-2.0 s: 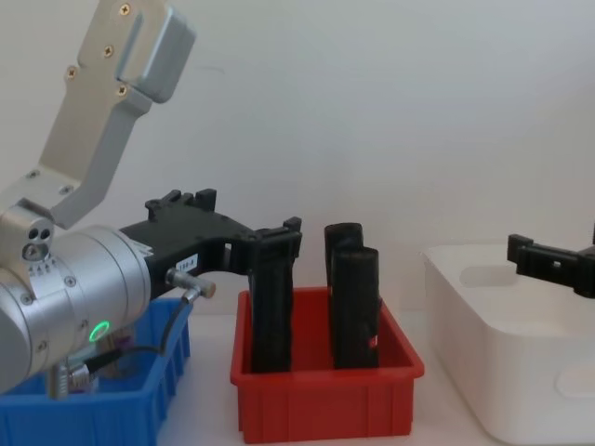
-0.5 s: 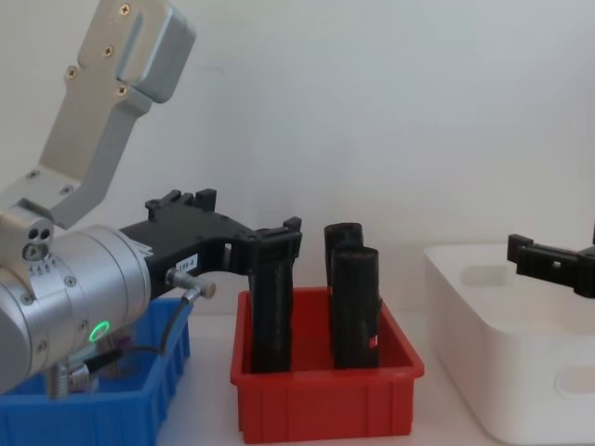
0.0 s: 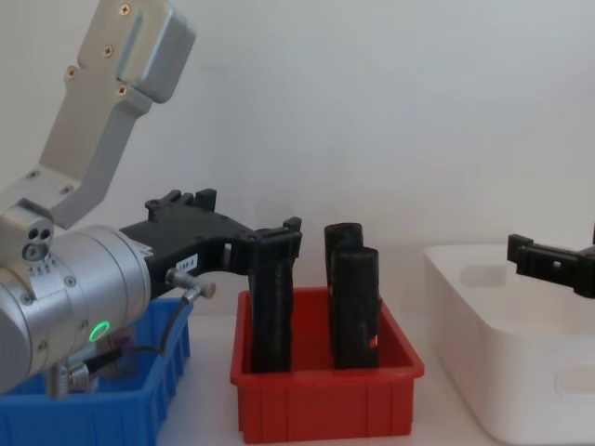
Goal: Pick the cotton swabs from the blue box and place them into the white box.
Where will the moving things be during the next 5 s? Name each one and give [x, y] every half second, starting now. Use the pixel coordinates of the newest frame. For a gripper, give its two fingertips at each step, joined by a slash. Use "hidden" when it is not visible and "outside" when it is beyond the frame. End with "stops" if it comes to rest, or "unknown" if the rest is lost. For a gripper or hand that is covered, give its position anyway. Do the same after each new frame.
cotton swab jar with light blue lid: [73, 383] [73, 383] [73, 383] [73, 383] [73, 383] [73, 383] [73, 383] [73, 383] [74, 382] [79, 370] [92, 329]
left gripper: [207, 198]/[294, 227] [207, 197]/[294, 226] [173, 210]/[258, 233] [124, 232]/[207, 251] [85, 267]/[165, 284] [62, 303]/[138, 321] [42, 329]/[118, 348] [30, 340]/[104, 359] [39, 345]/[104, 361] [52, 334]/[103, 347] [66, 290]/[118, 302]

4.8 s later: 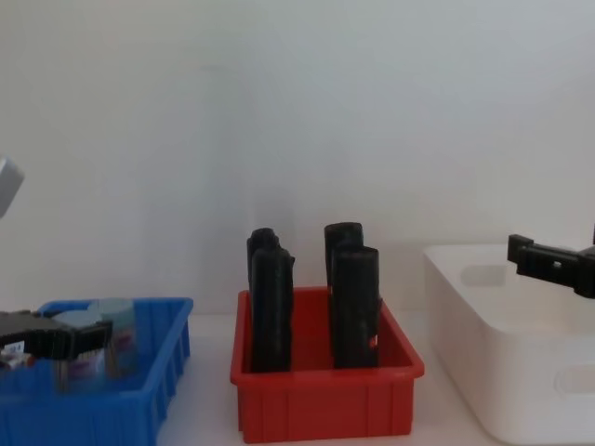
cotton swab jar with light blue lid: [80, 354] [110, 292] [179, 248] [249, 204] [308, 168] [322, 160] [336, 153] stops
left gripper: [53, 318]/[105, 330] [85, 247]/[137, 261] [159, 201]/[205, 213] [234, 156]/[274, 166] [297, 117]/[332, 125] [313, 110]/[347, 116] [330, 102]/[362, 107] [334, 100]/[367, 104] stops
right gripper: [517, 248]/[593, 233] [517, 248]/[593, 233] [517, 248]/[593, 233] [517, 248]/[593, 233] [510, 248]/[587, 231] [473, 245]/[548, 219] [437, 242]/[508, 208] [417, 218]/[482, 178] [395, 204]/[453, 162] [366, 198]/[420, 158] [340, 190]/[390, 156]

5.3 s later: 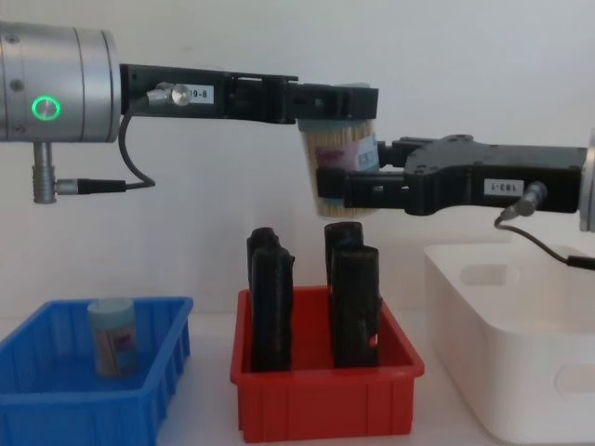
cotton swab jar with light blue lid: [339, 151] [336, 147] [337, 141] [345, 142] [406, 159] [468, 176] [518, 207] [523, 295] [528, 367] [539, 375] [550, 383]
left gripper: [335, 99]/[367, 103] [330, 97]/[363, 100] [311, 98]/[375, 105] stops
right gripper: [328, 183]/[377, 153] [318, 176]/[351, 154] [315, 170]/[350, 149] [324, 170]/[359, 149] [385, 184]/[421, 165] [445, 197]/[484, 182] [493, 215]/[535, 202] [497, 252]/[543, 238] [500, 277]/[550, 262] [502, 257]/[558, 241] [504, 238]/[567, 220]

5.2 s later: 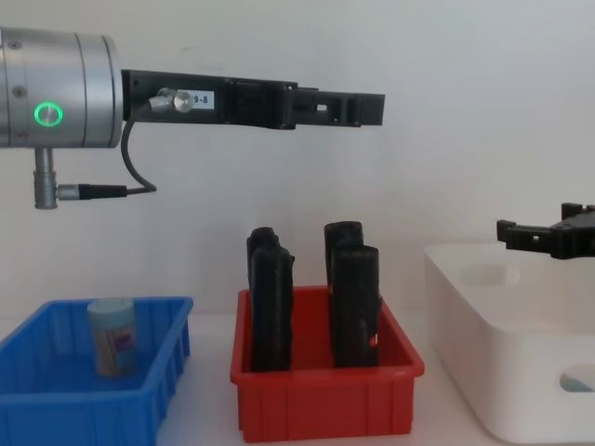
left gripper: [309, 99]/[373, 110] [284, 134]/[355, 154] [258, 164]/[335, 190] [240, 175]/[321, 202] [223, 186]/[307, 214] [206, 198]/[293, 227] stops
right gripper: [505, 230]/[570, 212] [504, 242]/[575, 223] [508, 248]/[585, 230] [510, 248]/[588, 231] [512, 249]/[592, 232] [514, 249]/[593, 233] [472, 272]/[551, 252] [411, 289]/[481, 265] [361, 296]/[428, 270] [337, 298]/[400, 274] [325, 297]/[381, 279]

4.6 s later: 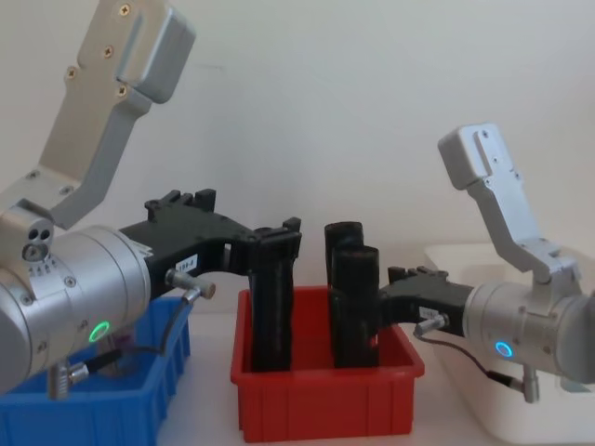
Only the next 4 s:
black roll of garbage bags: [355, 321] [355, 321] [355, 303] [371, 250] [430, 199] [522, 186] [564, 207] [571, 271] [577, 336]
right gripper: [333, 298]/[395, 275] [323, 296]/[377, 280] [327, 271]/[374, 260] [345, 211]/[391, 203] [403, 161]/[452, 153] [493, 146]/[549, 139] [535, 168]/[591, 162] [531, 176]/[593, 166] [527, 184]/[593, 171]

